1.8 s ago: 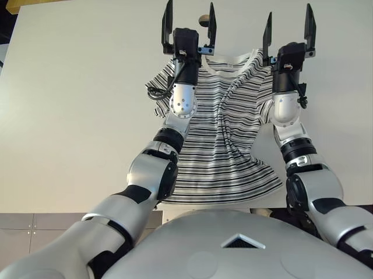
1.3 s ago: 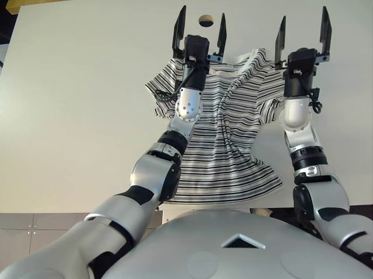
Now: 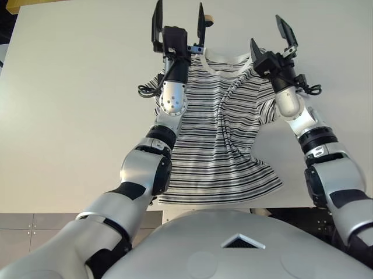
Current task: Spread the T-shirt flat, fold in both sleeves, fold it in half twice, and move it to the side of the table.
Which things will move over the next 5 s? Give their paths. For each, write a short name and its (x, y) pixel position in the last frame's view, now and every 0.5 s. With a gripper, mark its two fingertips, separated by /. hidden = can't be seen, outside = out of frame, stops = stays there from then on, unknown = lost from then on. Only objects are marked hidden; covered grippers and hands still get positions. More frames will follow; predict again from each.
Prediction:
black-and-white striped T-shirt: (217, 123) (226, 120) (240, 115) (247, 113) (243, 113) (237, 113) (231, 112) stops
left gripper: (161, 0)/(201, 2) (148, 0)/(194, 0) (140, 0)/(188, 0) (186, 36)/(201, 51) (195, 54)/(192, 80) (153, 46)/(157, 71) (126, 42)/(135, 68) (164, 56)/(159, 84) (160, 65)/(157, 81) (169, 63)/(167, 76) (179, 61)/(177, 70)
right gripper: (252, 38)/(276, 15) (268, 71)/(278, 47) (283, 70)/(293, 46) (292, 44)/(313, 18) (285, 39)/(310, 13) (270, 51)/(292, 25) (258, 61)/(277, 36) (260, 66)/(279, 41) (260, 66)/(279, 42) (266, 67)/(286, 43) (272, 67)/(292, 44)

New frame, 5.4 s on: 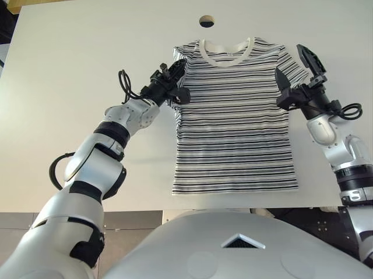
left gripper: (186, 59)/(185, 66) (170, 29)/(191, 34) (117, 0)/(166, 0) (97, 0)/(143, 3) (107, 1)/(149, 9) (116, 2)/(156, 16) (124, 7)/(161, 22) (129, 14)/(164, 29) (134, 19)/(167, 35) (137, 106)/(146, 124) (186, 162)/(182, 182)
right gripper: (276, 67)/(297, 44) (304, 52)/(328, 28) (327, 47)/(348, 23) (306, 76)/(313, 57) (305, 74)/(309, 60) (303, 72)/(306, 64) (289, 69)/(290, 63) (267, 66)/(267, 60) (262, 70)/(265, 58) (291, 120)/(298, 105) (286, 167)/(280, 152)

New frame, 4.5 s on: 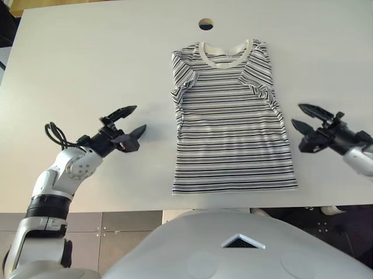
black-and-white striped T-shirt: (230, 117) (231, 118) (230, 118) (229, 118) (225, 115) (223, 98) (224, 83) (222, 83) (218, 85) (207, 99) (189, 123)
left gripper: (137, 106)/(146, 124) (186, 162)/(182, 182) (186, 171)/(183, 184) (186, 180)/(183, 186) (183, 163)/(181, 167) (179, 96)/(179, 101) (174, 42)/(176, 50) (166, 39)/(170, 53) (128, 15)/(148, 30) (98, 5)/(129, 19) (86, 13)/(117, 25)
right gripper: (291, 120)/(298, 105) (286, 167)/(280, 152) (282, 170)/(278, 160) (279, 173)/(276, 167) (274, 157)/(273, 152) (272, 90)/(274, 84) (269, 39)/(274, 30) (263, 43)/(273, 25) (262, 81)/(265, 65) (230, 132)/(226, 119) (178, 171)/(171, 160)

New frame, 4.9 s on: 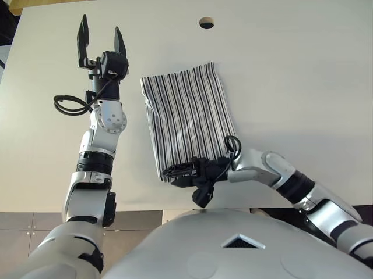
black-and-white striped T-shirt: (189, 123) (189, 123) (206, 128) (198, 133) (198, 134) (198, 135) (198, 135) (199, 136) (199, 136) (199, 137) (201, 131)
left gripper: (85, 14)/(117, 26) (87, 10)/(120, 22) (92, 25)/(123, 39) (122, 68)/(142, 88) (160, 146)/(161, 164) (153, 135)/(156, 154) (155, 154)/(155, 173) (169, 165)/(167, 180) (173, 175)/(171, 181) (172, 174)/(170, 177) (169, 157)/(168, 161)
right gripper: (170, 183)/(162, 173) (200, 136)/(195, 122) (224, 139)/(224, 125) (240, 107)/(253, 84) (252, 166)/(250, 152) (244, 173)/(238, 155) (242, 175)/(235, 157) (241, 172)/(234, 153) (240, 167)/(234, 153) (240, 165)/(236, 160) (240, 154)/(238, 150)

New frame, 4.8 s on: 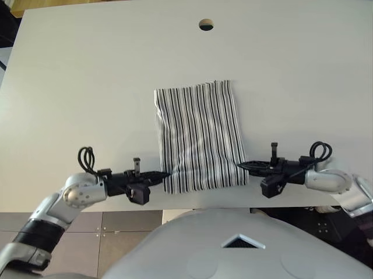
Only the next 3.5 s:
black-and-white striped T-shirt: (200, 138) (203, 118) (206, 107) (209, 95) (216, 82) (270, 73) (337, 74) (337, 74)
left gripper: (171, 174)/(169, 177) (165, 124)/(166, 129) (149, 94)/(161, 104) (133, 63)/(156, 80) (115, 38)/(148, 50) (105, 25)/(145, 25) (123, 24)/(165, 25) (141, 26)/(186, 30)
right gripper: (240, 169)/(237, 165) (240, 126)/(241, 119) (228, 99)/(232, 88) (216, 72)/(224, 58) (214, 62)/(223, 49) (269, 70)/(276, 64) (321, 48)/(332, 45) (294, 17)/(312, 16)

